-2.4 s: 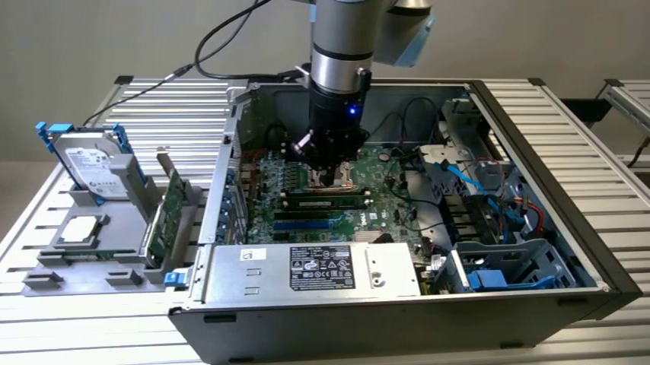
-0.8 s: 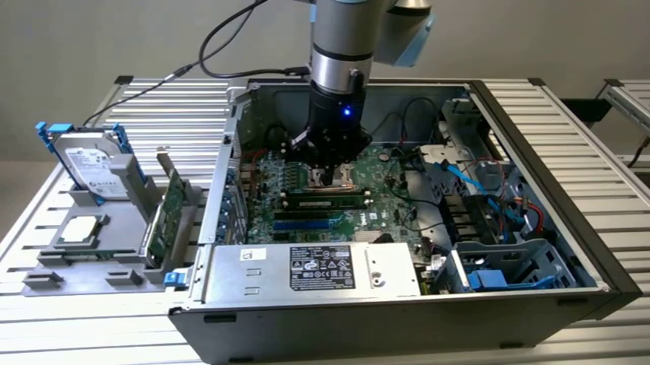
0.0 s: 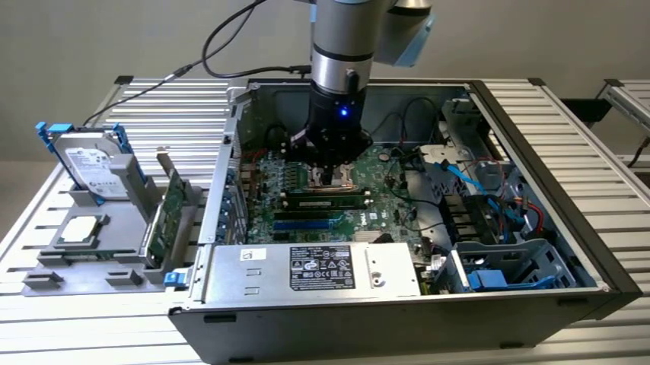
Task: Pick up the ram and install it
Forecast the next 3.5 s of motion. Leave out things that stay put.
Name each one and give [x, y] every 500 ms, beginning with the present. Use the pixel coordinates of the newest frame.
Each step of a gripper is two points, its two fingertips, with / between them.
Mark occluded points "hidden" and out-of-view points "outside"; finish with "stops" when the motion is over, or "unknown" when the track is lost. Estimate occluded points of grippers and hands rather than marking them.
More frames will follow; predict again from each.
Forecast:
gripper: [325, 181]/[325, 181] [325, 181]/[325, 181] [325, 181]/[325, 181] [325, 181]/[325, 181] [324, 181]/[324, 181] [323, 184]/[322, 184] [323, 191]/[322, 191] [323, 194]/[323, 194]

